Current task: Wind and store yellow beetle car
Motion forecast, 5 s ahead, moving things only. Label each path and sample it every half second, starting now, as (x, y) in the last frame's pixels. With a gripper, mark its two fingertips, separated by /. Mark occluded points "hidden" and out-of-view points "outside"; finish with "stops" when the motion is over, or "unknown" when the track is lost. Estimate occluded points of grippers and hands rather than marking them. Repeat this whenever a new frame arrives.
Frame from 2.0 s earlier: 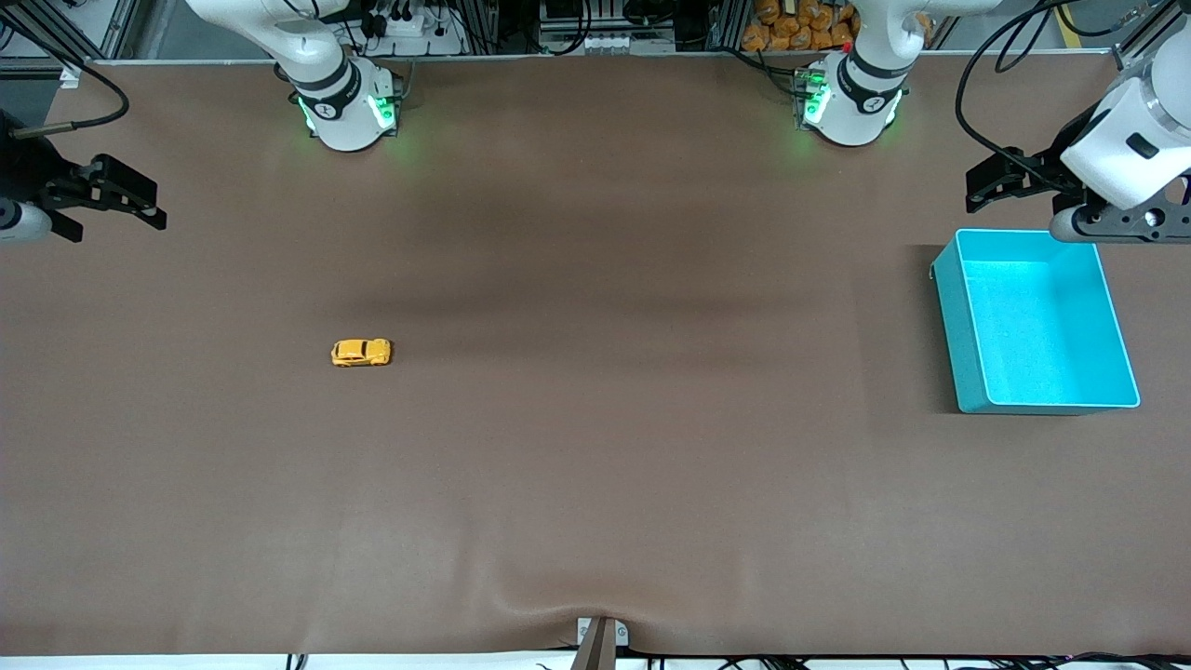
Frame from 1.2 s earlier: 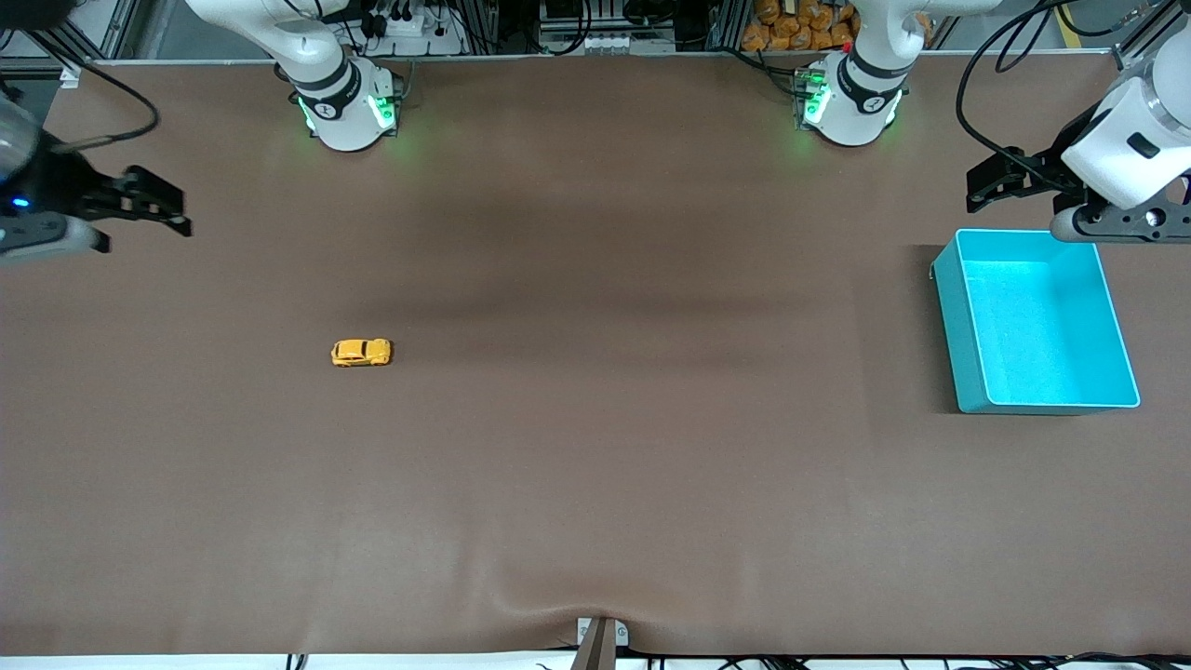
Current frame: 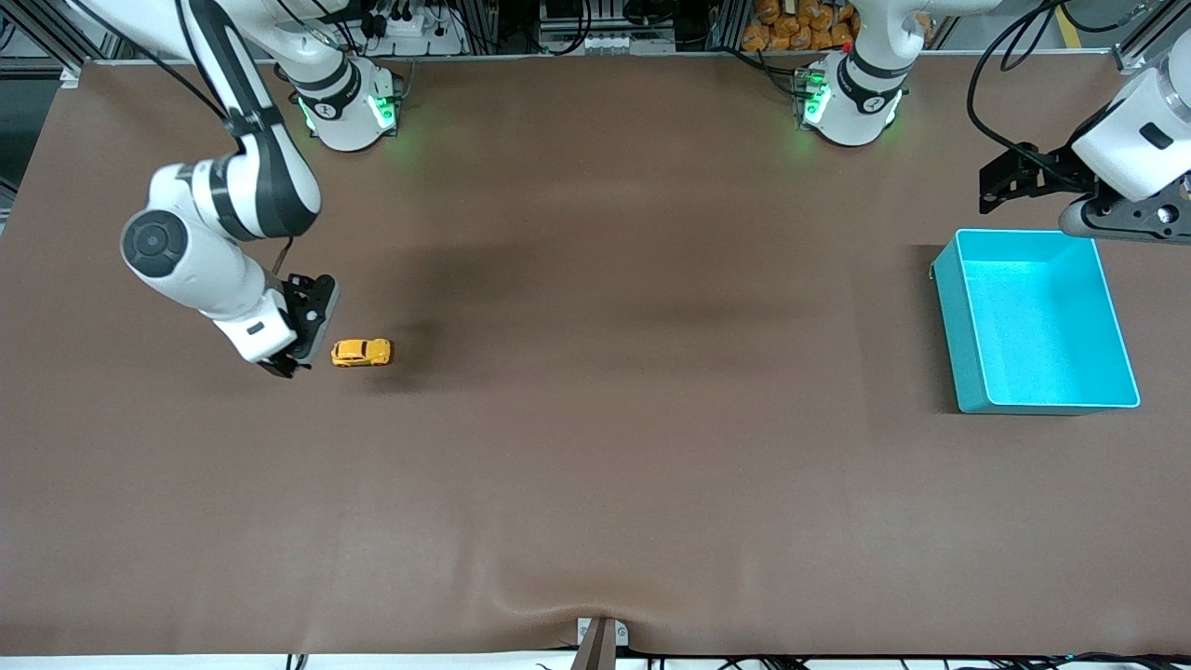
yellow toy beetle car: (361, 352) (361, 352) (361, 352) (361, 352) (362, 352) (363, 352) (359, 352) (344, 352) (321, 353) (293, 354) (266, 354)
robot's left gripper: (986, 206)/(1068, 213) (985, 207)/(1068, 214) (988, 208)/(1071, 215) (992, 214)/(1074, 220) (988, 226)/(1070, 233) (989, 238)/(1071, 244) stops
robot's right gripper: (305, 364)/(324, 314) (333, 374)/(339, 326) (341, 373)/(346, 329) (351, 370)/(355, 332) (358, 366)/(360, 338) (362, 362)/(364, 341) (361, 363)/(363, 341) (345, 364)/(347, 342) (320, 365)/(322, 343) (292, 365)/(293, 343) (262, 365)/(263, 344)

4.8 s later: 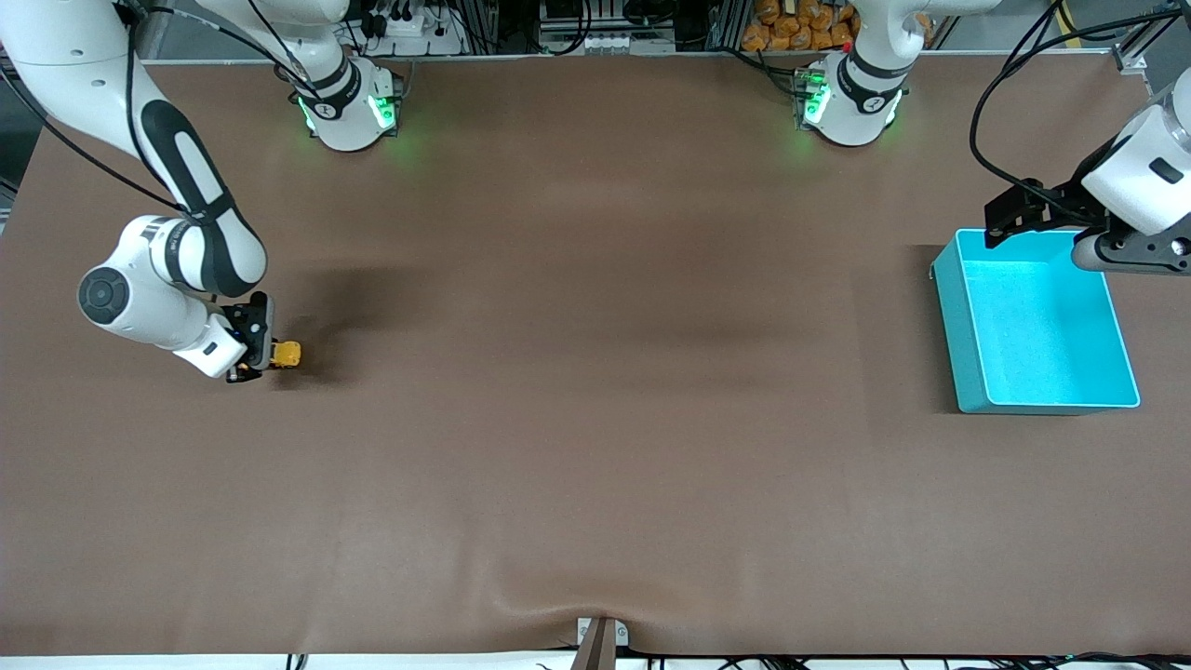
yellow toy beetle car: (272, 354) (254, 354) (249, 354) (247, 350) (293, 350) (498, 355) (818, 345) (906, 333) stops
robot's left gripper: (991, 241)/(1073, 246) (992, 242)/(1073, 247) (995, 247)/(1077, 251) (999, 250)/(1081, 254) (1000, 251)/(1081, 254) (997, 253)/(1079, 256) (995, 256)/(1076, 258) (978, 266)/(1054, 265) (922, 320)/(980, 302) (902, 343)/(940, 309) (891, 357)/(914, 314)
robot's right gripper: (269, 365)/(270, 344) (251, 365)/(253, 343) (242, 364)/(244, 342) (245, 362)/(248, 335) (237, 370)/(239, 323) (233, 370)/(235, 324) (221, 371)/(224, 324) (188, 382)/(194, 332) (119, 394)/(144, 336) (84, 374)/(134, 319) (47, 349)/(112, 296)

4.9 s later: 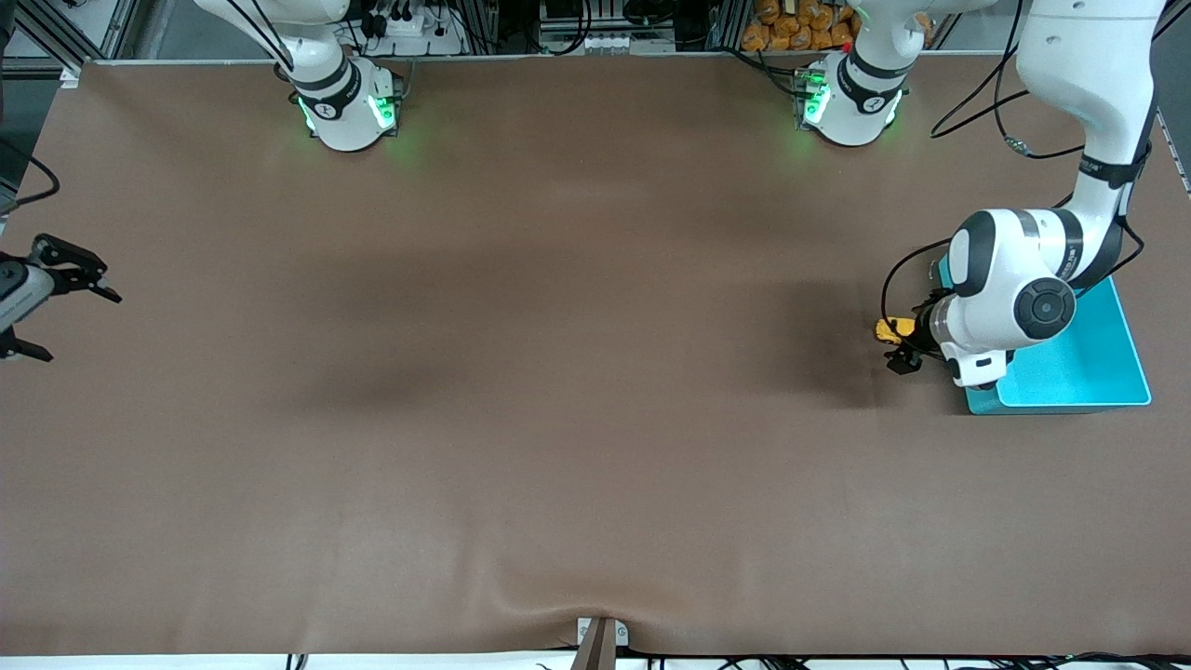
yellow toy beetle car: (906, 333) (906, 333) (906, 333) (918, 333) (944, 333) (971, 333) (1021, 323) (1056, 318) (1036, 329) (1021, 335) (1018, 336)
robot's left gripper: (891, 355)/(915, 313) (897, 359)/(914, 314) (903, 356)/(915, 313) (904, 346)/(910, 324) (909, 350)/(914, 328) (957, 349)/(967, 326) (1013, 329)/(1034, 313) (1053, 315)/(1079, 306) (1025, 332)/(1049, 325) (1012, 334)/(1037, 328) (1008, 336)/(1038, 328)
robot's right gripper: (52, 353)/(115, 299) (32, 317)/(110, 288) (56, 286)/(132, 277) (59, 269)/(136, 263) (60, 268)/(137, 263) (62, 264)/(138, 259) (66, 262)/(142, 257) (71, 250)/(148, 244) stops

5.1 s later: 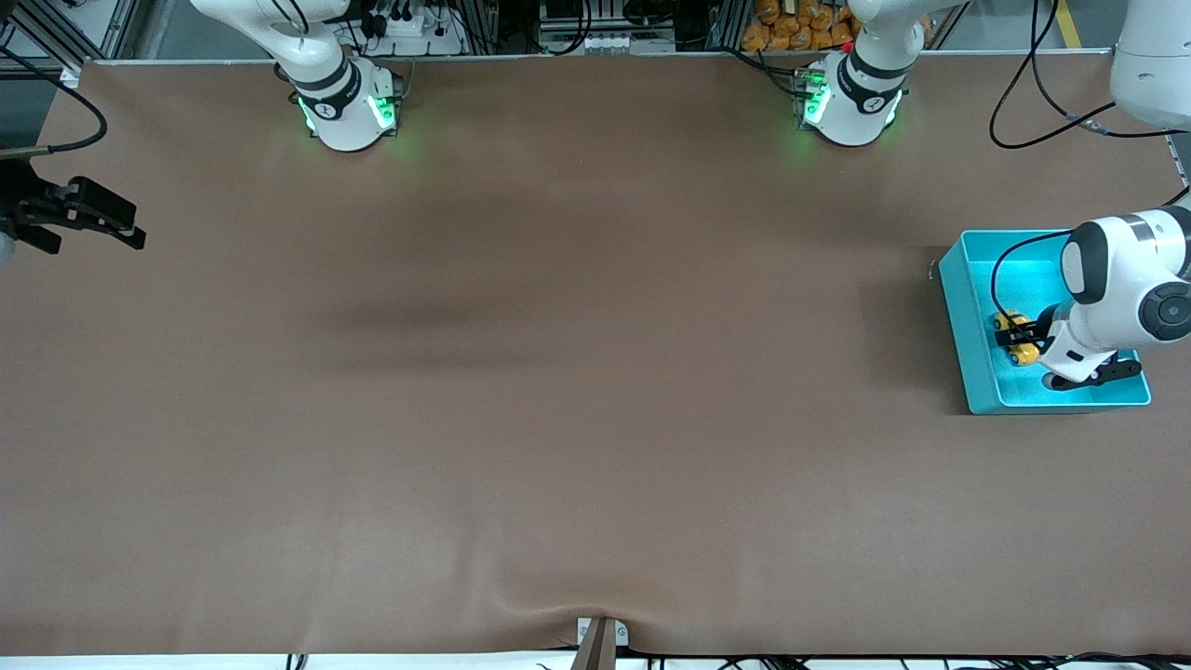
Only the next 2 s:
robot's left gripper: (1004, 337)/(1045, 328) (1027, 348)/(1082, 335) (1055, 305)/(1126, 290) (1019, 279)/(1097, 272) (982, 236)/(1061, 235)

